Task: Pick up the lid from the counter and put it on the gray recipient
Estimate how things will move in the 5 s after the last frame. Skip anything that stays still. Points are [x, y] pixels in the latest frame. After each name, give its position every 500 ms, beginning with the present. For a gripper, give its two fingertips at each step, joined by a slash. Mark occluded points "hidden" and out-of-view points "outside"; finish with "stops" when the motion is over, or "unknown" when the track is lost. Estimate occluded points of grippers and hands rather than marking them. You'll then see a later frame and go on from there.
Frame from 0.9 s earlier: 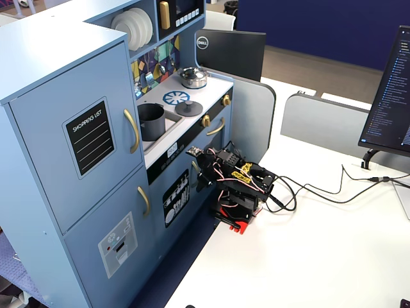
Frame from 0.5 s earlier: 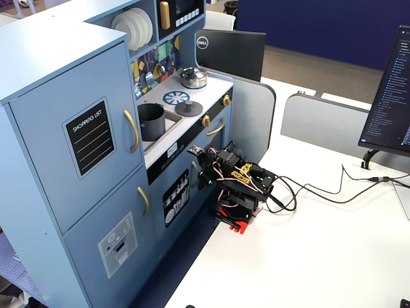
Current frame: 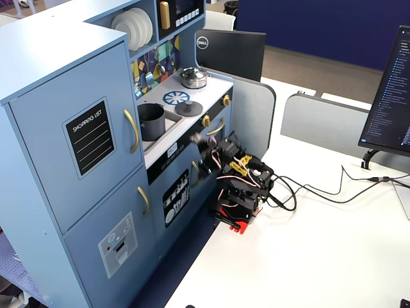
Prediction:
gray round lid: [189, 108] [189, 108] [189, 108] [189, 108] [189, 109] [188, 108] [187, 108] [173, 96] [159, 95] [151, 102] [150, 108]
black robot gripper: [199, 180]/[202, 177] [193, 137]/[198, 133] [188, 124]/[196, 120] [182, 112]/[194, 107] [181, 109]/[193, 104] [183, 107]/[191, 104] [183, 106]/[188, 103] [169, 94]/[174, 90] [155, 94]/[159, 90] [146, 100]/[151, 96] [144, 106]/[150, 102]

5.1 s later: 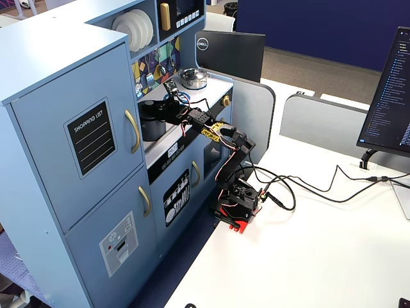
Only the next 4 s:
black robot gripper: [144, 107]/[150, 103] [143, 109]/[150, 105] [143, 110]/[151, 105] [142, 110]/[152, 105] [147, 116]/[156, 109] [193, 140]/[197, 137] [195, 156]/[198, 153] [196, 173]/[200, 170] [198, 189]/[201, 187]

